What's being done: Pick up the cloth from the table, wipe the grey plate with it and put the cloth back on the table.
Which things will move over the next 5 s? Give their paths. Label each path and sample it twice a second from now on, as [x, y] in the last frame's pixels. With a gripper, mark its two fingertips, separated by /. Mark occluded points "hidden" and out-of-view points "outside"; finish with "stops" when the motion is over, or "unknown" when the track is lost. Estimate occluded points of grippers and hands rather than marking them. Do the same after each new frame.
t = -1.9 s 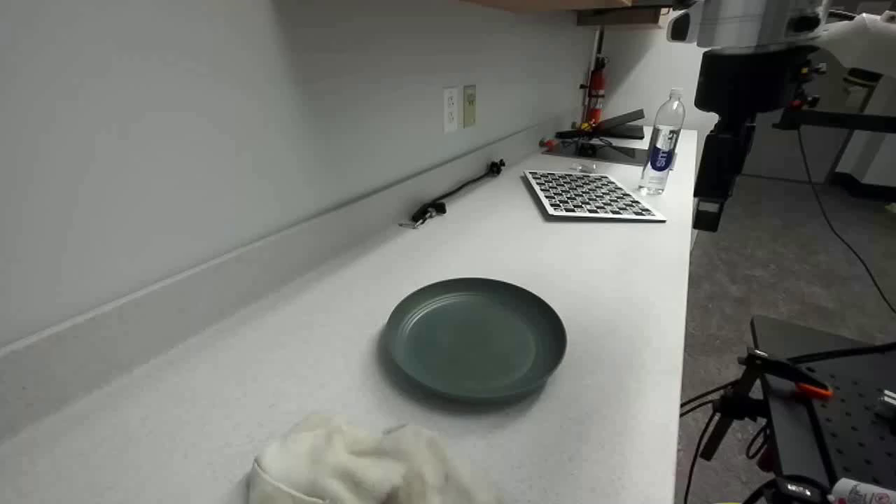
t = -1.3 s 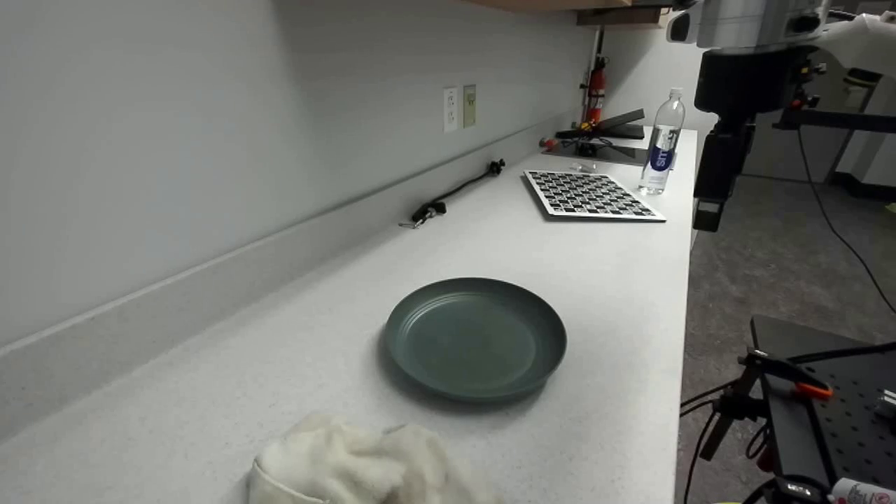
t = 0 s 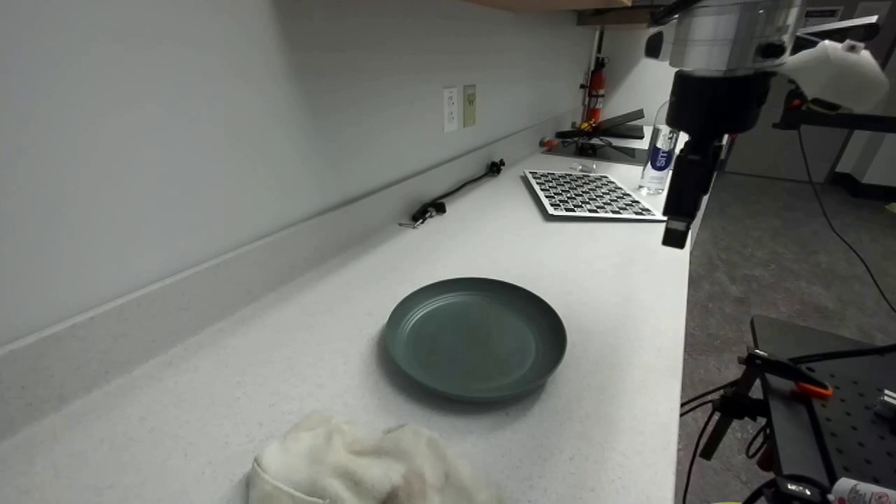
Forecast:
gripper: [687, 209]/[672, 243] [635, 252]/[620, 292] [632, 253]/[617, 294] [572, 255]/[560, 303] [486, 311]/[459, 379] [456, 365]/[420, 448] [442, 364]/[404, 447] [373, 394]/[326, 487] [377, 434]/outside [372, 451]/outside [352, 451]/[340, 471]

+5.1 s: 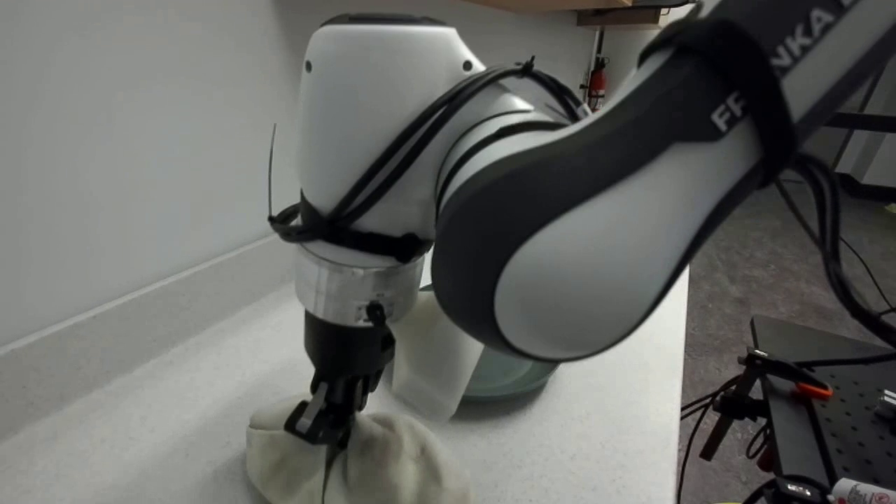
off-white cloth: [356, 462] [392, 357] [456, 329] [475, 362] [471, 360] [485, 341] [498, 322] [449, 355] [444, 361] [478, 318] [497, 299]
gripper: [346, 433]/[341, 441] [378, 324]/[374, 327] [442, 299]/[439, 302] [460, 352]/[457, 355] [457, 341]/[454, 344] [497, 289]/[495, 292] [497, 300]/[495, 304] [435, 336]/[432, 339] [431, 349]/[427, 352] [466, 287]/[463, 290] [492, 260]/[489, 263]

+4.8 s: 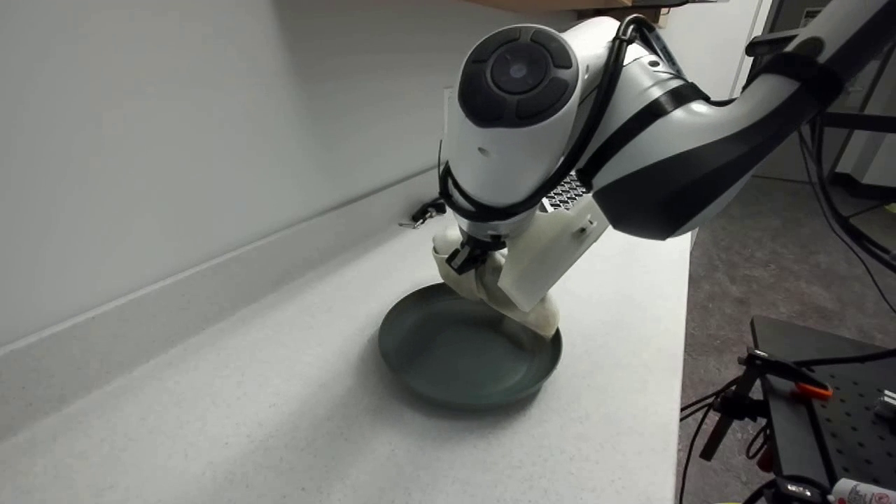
off-white cloth: [496, 283] [498, 324] [453, 349] [440, 354] [461, 336] [489, 307] [476, 324] [426, 355] [440, 371] [468, 338] [478, 303]
grey-green plate: [470, 343] [470, 343] [470, 343] [470, 342] [470, 342] [470, 342] [470, 342] [470, 342] [472, 343] [494, 330] [496, 329]
gripper: [484, 253]/[481, 256] [487, 297]/[484, 301] [433, 334]/[429, 337] [417, 342]/[413, 345] [467, 295]/[464, 298] [496, 243]/[492, 246] [473, 297]/[470, 301] [408, 332]/[403, 335] [434, 362]/[430, 364] [464, 317]/[460, 319] [470, 270]/[466, 272]

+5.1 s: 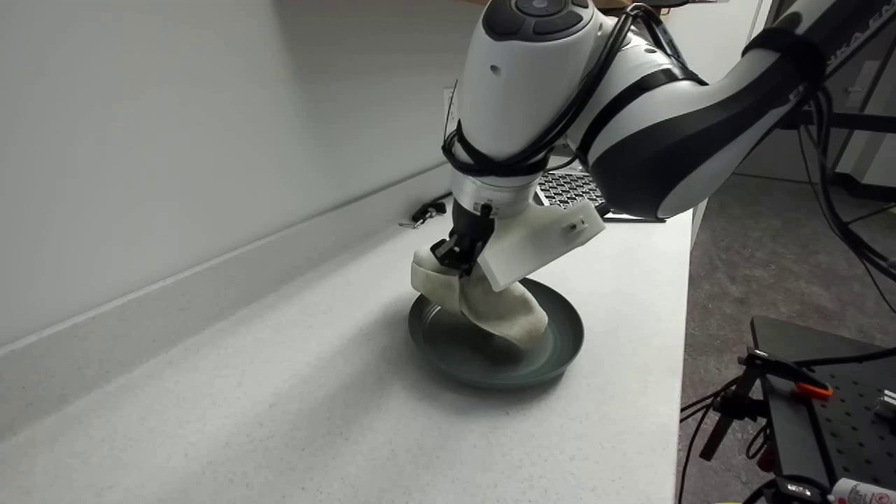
off-white cloth: [479, 298] [479, 327] [457, 339] [389, 323] [354, 365] [329, 423] [308, 473] stops
gripper: [471, 266]/[467, 269] [475, 288]/[471, 291] [440, 322]/[435, 324] [377, 293]/[371, 294] [304, 322]/[290, 327] [340, 363]/[275, 395] [395, 341]/[330, 386] [456, 262]/[410, 294] [520, 188]/[484, 216] [533, 182]/[499, 211] [533, 182]/[498, 210]

